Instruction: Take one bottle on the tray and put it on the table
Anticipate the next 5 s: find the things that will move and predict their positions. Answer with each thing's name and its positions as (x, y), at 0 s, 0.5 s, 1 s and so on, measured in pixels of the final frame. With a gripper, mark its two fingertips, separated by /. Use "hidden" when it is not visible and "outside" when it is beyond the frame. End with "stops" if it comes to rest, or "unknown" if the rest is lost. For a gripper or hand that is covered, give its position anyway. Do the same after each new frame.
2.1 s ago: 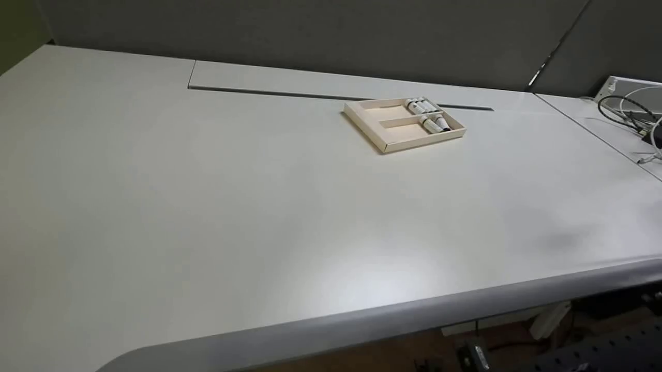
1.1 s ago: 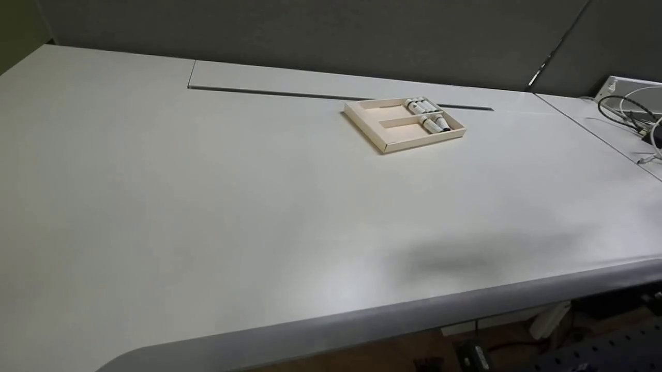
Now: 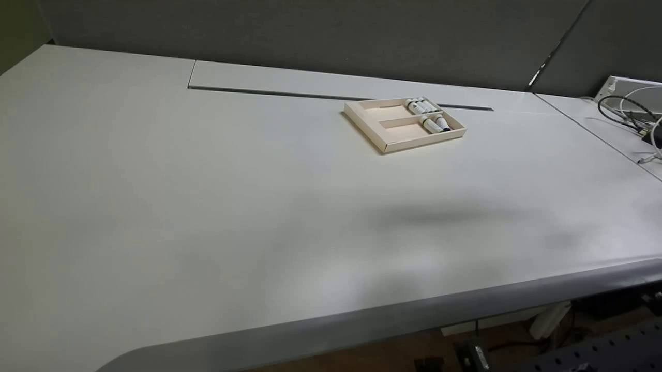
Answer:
gripper: outside outside outside outside (493, 20)/(470, 17) (482, 33)/(460, 29) (483, 32)/(460, 28) (471, 59)/(446, 54) (460, 90)/(434, 84) (450, 116)/(425, 111) (441, 115)/(417, 110)

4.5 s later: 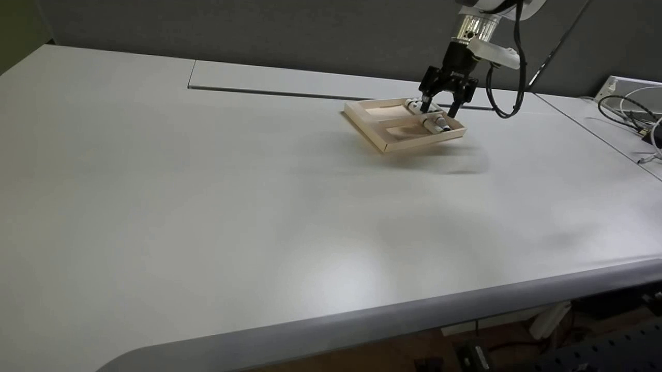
gripper: (449, 116)/(425, 112) (441, 114)/(416, 110) (435, 117)/(411, 112) (431, 121)/(407, 117) (424, 121)/(405, 118) (427, 120)/(405, 116) (423, 118)/(402, 115) (422, 119)/(405, 119) (419, 123)/(410, 124) (432, 101)/(432, 101) (442, 93)/(434, 91)

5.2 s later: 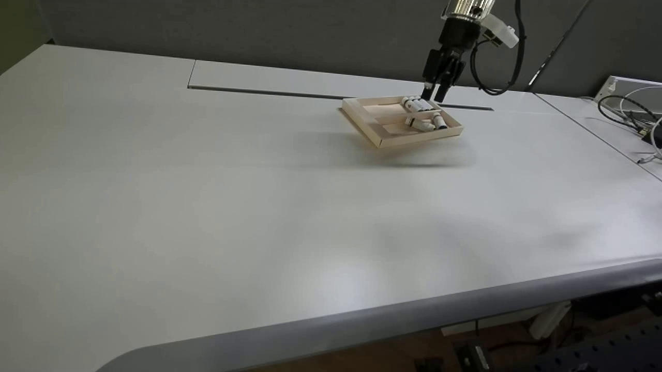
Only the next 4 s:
small white bottle: (421, 125) (421, 125) (421, 125) (428, 110) (435, 92) (465, 85) (475, 94) (471, 110) (469, 121)
gripper: (437, 101)/(426, 99) (425, 113)/(410, 116) (420, 121)/(408, 125) (417, 126)/(413, 128) (428, 104)/(424, 105) (470, 74)/(466, 73) (473, 112)/(468, 111) (471, 115)/(462, 115) (491, 84)/(474, 82)

